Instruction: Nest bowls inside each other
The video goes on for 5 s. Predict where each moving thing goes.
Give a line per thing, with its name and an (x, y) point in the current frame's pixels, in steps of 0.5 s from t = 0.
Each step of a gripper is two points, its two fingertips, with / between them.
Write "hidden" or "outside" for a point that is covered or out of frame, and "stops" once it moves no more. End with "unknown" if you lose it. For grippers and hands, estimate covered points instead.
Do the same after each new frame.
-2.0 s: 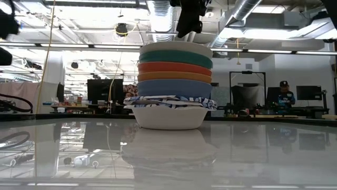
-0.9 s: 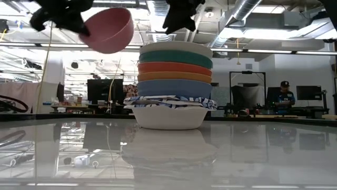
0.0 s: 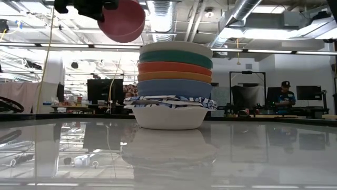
pink bowl: (122, 20) (134, 19) (144, 21) (156, 31) (172, 22) (177, 20) (177, 25) (176, 29) (176, 44) (176, 54) (176, 54)
robot's left gripper: (104, 18)/(104, 18) (117, 18)/(117, 18) (123, 12)/(123, 12) (133, 6)/(139, 5) outside outside outside outside outside (107, 2)/outside outside
robot's right gripper: outside outside (154, 9)/(158, 11) (165, 26)/(166, 26) (180, 32)/(180, 33) (178, 34)/(178, 34) (179, 46)/(179, 47) (179, 47)/(179, 48) (181, 55)/(182, 56) (178, 52)/(181, 58) (179, 20)/(179, 27)

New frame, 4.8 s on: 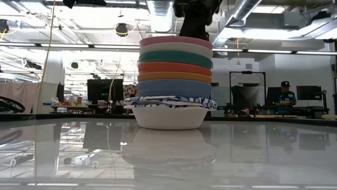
robot's left gripper: (106, 3)/outside outside outside outside outside outside outside (72, 1)/outside (82, 30)/(67, 7) (82, 35)/(67, 13) (86, 51)/(78, 32)
robot's right gripper: (179, 40)/(181, 47) outside outside outside outside outside outside (272, 9)/(266, 19) (274, 17)/(267, 26) (265, 42)/(261, 49) (264, 50)/(261, 55)

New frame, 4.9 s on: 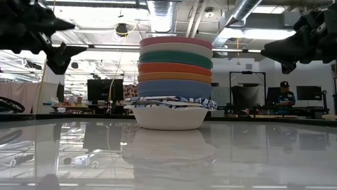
robot's left gripper: (85, 46)/(74, 26) (88, 56)/(79, 39) (89, 57)/(81, 42) (90, 53)/(81, 41) (90, 53)/(83, 40) (89, 59)/(82, 45) stops
robot's right gripper: (264, 49)/(261, 55) (261, 55)/(259, 59) (259, 60)/(257, 64) stops

